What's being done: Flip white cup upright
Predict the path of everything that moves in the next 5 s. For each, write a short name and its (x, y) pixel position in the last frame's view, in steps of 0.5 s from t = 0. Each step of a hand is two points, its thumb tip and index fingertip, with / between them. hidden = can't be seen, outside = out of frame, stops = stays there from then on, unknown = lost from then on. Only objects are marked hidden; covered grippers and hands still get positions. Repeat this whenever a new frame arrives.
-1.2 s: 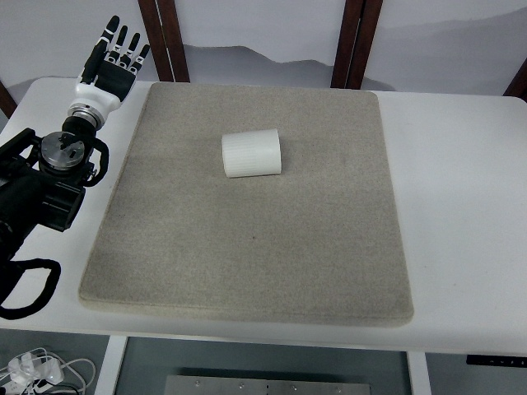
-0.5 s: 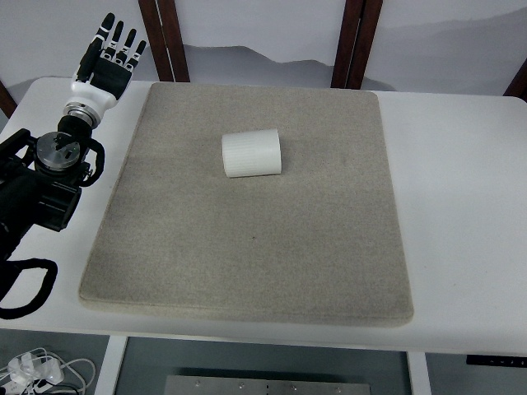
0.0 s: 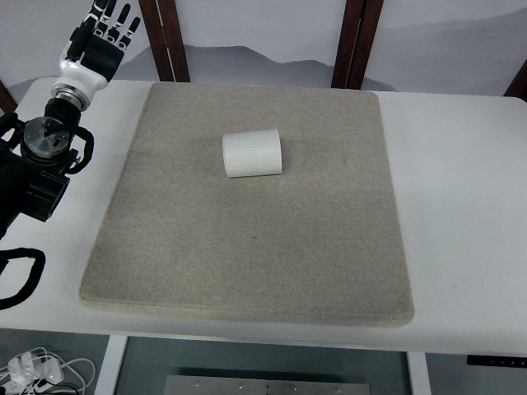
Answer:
white cup: (251, 153) (251, 153) (251, 153) (251, 153) (251, 153) (251, 153) (251, 153) (251, 154) (250, 153) (256, 132) (282, 88)
black and white robot hand: (91, 18)/(105, 0) (147, 25)/(153, 0) (200, 68)/(215, 20) (239, 116)/(263, 51) (230, 152)/(263, 97) (229, 167)/(266, 118) (243, 170)/(276, 123) (253, 173)/(283, 130) (257, 173)/(285, 134) (265, 150)/(288, 108) (289, 97)/(300, 50)

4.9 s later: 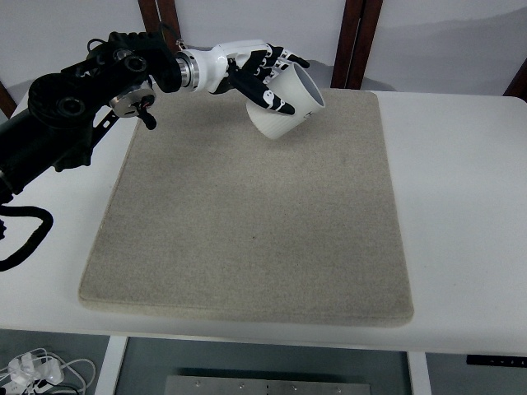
white cup: (285, 101) (274, 47) (222, 46) (232, 94) (233, 122) (236, 130) (234, 142) stops
black and white robot hand: (293, 112)/(309, 65) (275, 51)/(271, 2) (221, 52)/(212, 0) (233, 100)/(227, 51) (236, 129)/(232, 83) (241, 133)/(236, 86) (245, 130)/(238, 76) (232, 95)/(221, 39) (181, 38)/(159, 6) (143, 10)/(113, 0) (133, 25)/(127, 12)

